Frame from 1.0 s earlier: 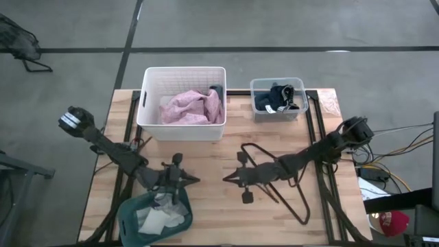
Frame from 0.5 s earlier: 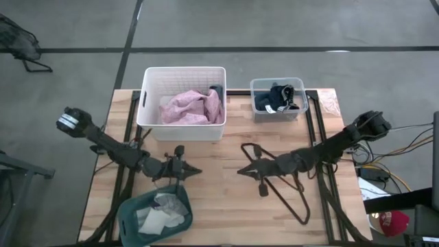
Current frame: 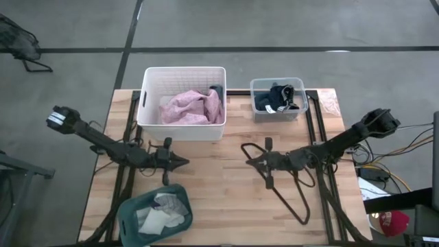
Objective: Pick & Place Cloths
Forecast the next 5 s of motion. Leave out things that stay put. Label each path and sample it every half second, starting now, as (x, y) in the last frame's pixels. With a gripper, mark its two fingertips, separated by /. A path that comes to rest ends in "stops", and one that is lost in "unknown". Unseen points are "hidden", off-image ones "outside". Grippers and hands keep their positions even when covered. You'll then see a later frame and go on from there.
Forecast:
robot's left gripper: (190, 161)/(190, 161) (181, 157)/(181, 157) (177, 155)/(177, 156) (173, 153)/(173, 153) stops
robot's right gripper: (245, 163)/(245, 163) (247, 162)/(247, 162) (258, 157)/(258, 157) (272, 154)/(272, 154) (273, 157)/(273, 157) stops

